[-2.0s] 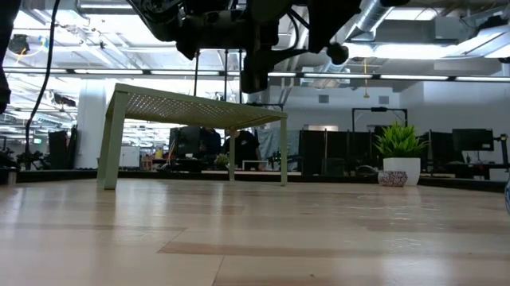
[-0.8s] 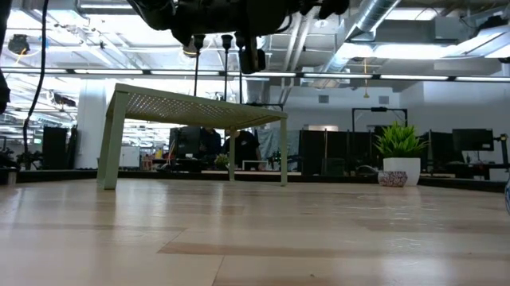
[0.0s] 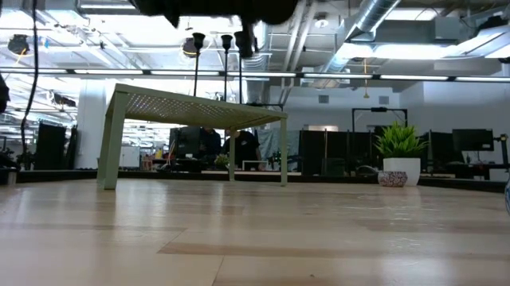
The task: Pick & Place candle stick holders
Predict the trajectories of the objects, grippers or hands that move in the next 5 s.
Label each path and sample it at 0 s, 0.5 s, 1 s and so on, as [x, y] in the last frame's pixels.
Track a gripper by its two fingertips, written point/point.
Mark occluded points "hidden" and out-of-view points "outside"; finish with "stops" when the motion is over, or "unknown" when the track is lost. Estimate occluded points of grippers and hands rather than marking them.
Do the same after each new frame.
black candlestick holder: hidden hidden [178, 2] [186, 28] [194, 48] [200, 60] [203, 66] [198, 63] [192, 58] [194, 56] [198, 51]
left gripper: [298, 0]/[296, 0] outside outside outside [202, 57]/[200, 60] [207, 70]/[205, 72] [210, 75]/[207, 78] [210, 71]/[208, 74] [209, 61]/[207, 64] [205, 49]/[203, 50] [206, 47]/[204, 49]

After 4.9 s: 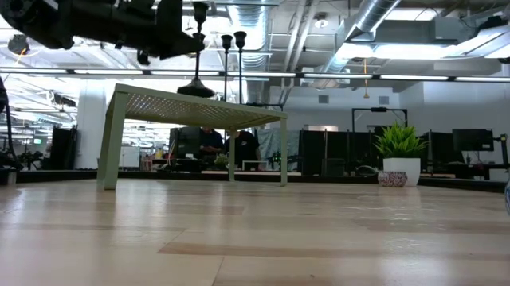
black candlestick holder: [198, 50] [201, 56] [205, 64] [207, 68] stops
left gripper: [206, 46]/[203, 48] [208, 52]/[206, 54] [211, 61]/[209, 64] [215, 66]/[208, 68] [216, 65]/[202, 68] [208, 50]/[190, 57] [190, 20]/[172, 34] [183, 9]/[166, 26] [181, 7]/[164, 23] stops
right gripper: outside outside outside outside outside outside [373, 73]/[401, 69] [377, 146]/[409, 145] [375, 162]/[407, 163] [378, 171]/[408, 169] [375, 163]/[408, 163]

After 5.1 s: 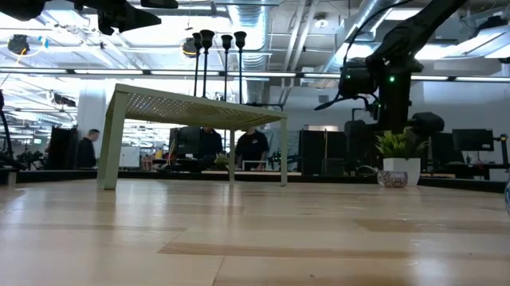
purple patterned candle holder: [393, 180] [389, 179] [370, 177] [351, 175] [325, 162] [298, 149] [274, 144] [262, 169] [253, 188] stops
left gripper: [178, 6]/[162, 21] [178, 6]/[162, 21] [167, 3]/[154, 18] [155, 0]/[147, 14] [140, 0]/[131, 9] [124, 0]/[116, 4] [116, 0]/[109, 3] [140, 0]/[134, 20] [167, 8]/[162, 41] [204, 50]/[202, 80] [242, 92]/[241, 118]
right gripper: [375, 160]/[407, 161] [372, 183]/[403, 177] [353, 182]/[383, 177] [334, 182]/[363, 176] [306, 168]/[328, 169] [279, 154]/[294, 162] [256, 143]/[269, 156] [253, 144]/[281, 160] [250, 145]/[290, 162] outside outside

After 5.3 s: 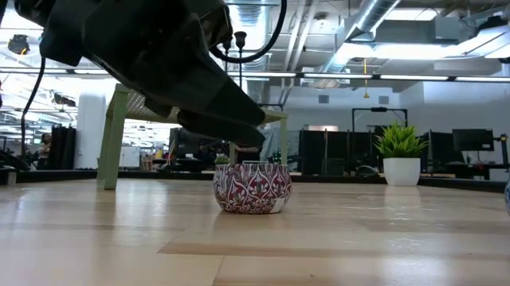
purple patterned candle holder: [253, 188] [253, 188] [253, 188] [256, 186] [255, 187] [253, 189] [253, 189] [257, 189] [265, 188] [273, 187] [274, 187]
left gripper: [265, 117]/[265, 141] [263, 144]/[262, 158] [262, 170]/[260, 175] [272, 168]/[265, 173] [273, 170]/[266, 174] [269, 177]/[263, 179] [266, 185]/[262, 184] [261, 171]/[260, 174] [255, 139]/[258, 151] [250, 107]/[255, 128] [271, 112]/[269, 132]

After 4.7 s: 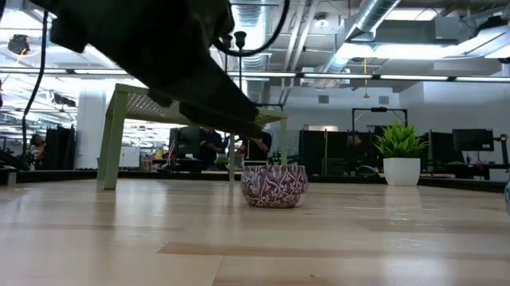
purple patterned candle holder: [274, 187] [274, 187] [274, 187] [287, 180] [300, 174] [312, 173] [311, 184] stops
left gripper: [257, 114]/[261, 131] [280, 111]/[274, 132] [286, 176]/[277, 179] [289, 178]/[280, 180] [292, 180]/[284, 180] [288, 178]/[283, 186] [267, 105]/[266, 127] [293, 109]/[285, 131] [319, 113]/[303, 136] [328, 162]/[312, 169] [328, 191]/[313, 188]

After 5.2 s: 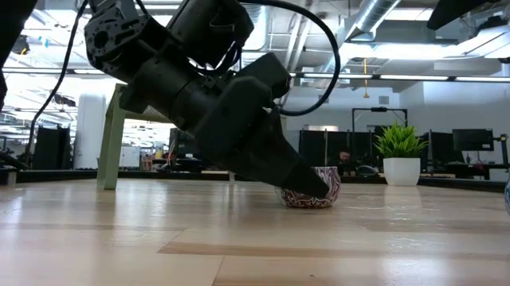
purple patterned candle holder: [308, 187] [310, 180] [265, 32] [220, 52] [174, 73] [153, 85] [148, 93] hidden hidden hidden hidden
left gripper: [328, 193]/[313, 191] [331, 182]/[318, 181] [287, 21]/[268, 32] [238, 49]/[219, 55] [190, 76]/[171, 77] [168, 91]/[149, 91] [164, 98]/[145, 98] [168, 96]/[144, 98] [160, 72]/[146, 78] [121, 42]/[108, 40] [89, 0]/[80, 0]
right gripper: [429, 28]/[475, 0] [429, 28]/[475, 0] [430, 29]/[477, 0] [422, 34]/[467, 3] [414, 39]/[458, 7] [412, 42]/[455, 8] [413, 42]/[456, 8] [416, 43]/[459, 8] [416, 43]/[459, 8] [415, 42]/[458, 8] outside

